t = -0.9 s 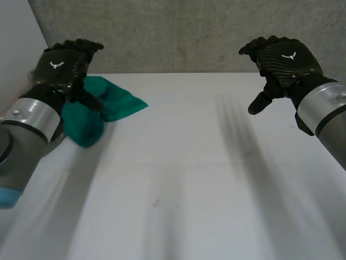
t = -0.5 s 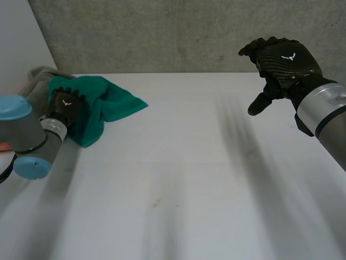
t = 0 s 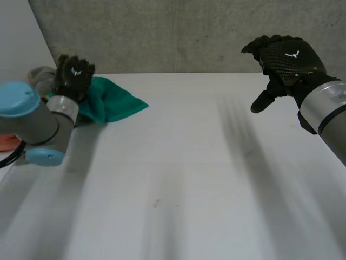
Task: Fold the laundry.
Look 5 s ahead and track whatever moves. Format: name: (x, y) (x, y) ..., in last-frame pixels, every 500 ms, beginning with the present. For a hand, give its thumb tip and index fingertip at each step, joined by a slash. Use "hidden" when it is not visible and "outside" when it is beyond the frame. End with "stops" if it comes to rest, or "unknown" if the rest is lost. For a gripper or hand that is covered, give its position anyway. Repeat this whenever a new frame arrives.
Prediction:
green towel: (95, 101) (159, 165) (158, 165) (157, 161) (190, 151) (212, 149) (218, 139) (206, 159) (207, 171) (196, 179) (205, 165)
left robot hand: (84, 99)/(92, 69) (195, 173)/(215, 119) (133, 159)/(150, 118) (98, 145)/(112, 117) (107, 147)/(121, 114) (132, 169)/(148, 134) (124, 135)/(138, 105) (126, 159)/(138, 134) (130, 196)/(147, 160) (127, 170)/(142, 126) (151, 163)/(165, 123)
right robot hand: (253, 110)/(243, 51) (256, 102)/(247, 41) (221, 168)/(203, 116) (203, 194)/(181, 157) (250, 148)/(235, 127) (274, 132)/(263, 118) (282, 115)/(274, 99) (278, 130)/(275, 98) (269, 147)/(258, 104) (236, 180)/(224, 143) (244, 113)/(230, 88)

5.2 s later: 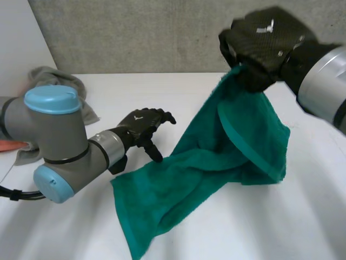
green towel: (208, 160) (206, 151) (204, 145) (184, 79) (176, 141) (176, 142) (172, 139) (187, 148) (199, 159) (198, 163) (198, 167)
left robot hand: (160, 160)/(175, 122) (161, 150)/(171, 119) (142, 111)/(148, 93) (110, 85)/(119, 65) (116, 160)/(129, 129) (110, 156)/(122, 128) (104, 138)/(113, 122) (92, 132)/(101, 117) (88, 156)/(101, 138) (88, 180)/(104, 158) (88, 204)/(108, 179)
right robot hand: (247, 87)/(232, 66) (268, 64)/(251, 44) (275, 88)/(262, 74) (273, 64)/(261, 56) (251, 162)/(236, 143) (255, 165)/(241, 147) (270, 143)/(257, 125) (290, 132)/(276, 119) (301, 146)/(285, 134) (309, 163)/(290, 148) (317, 180)/(295, 163)

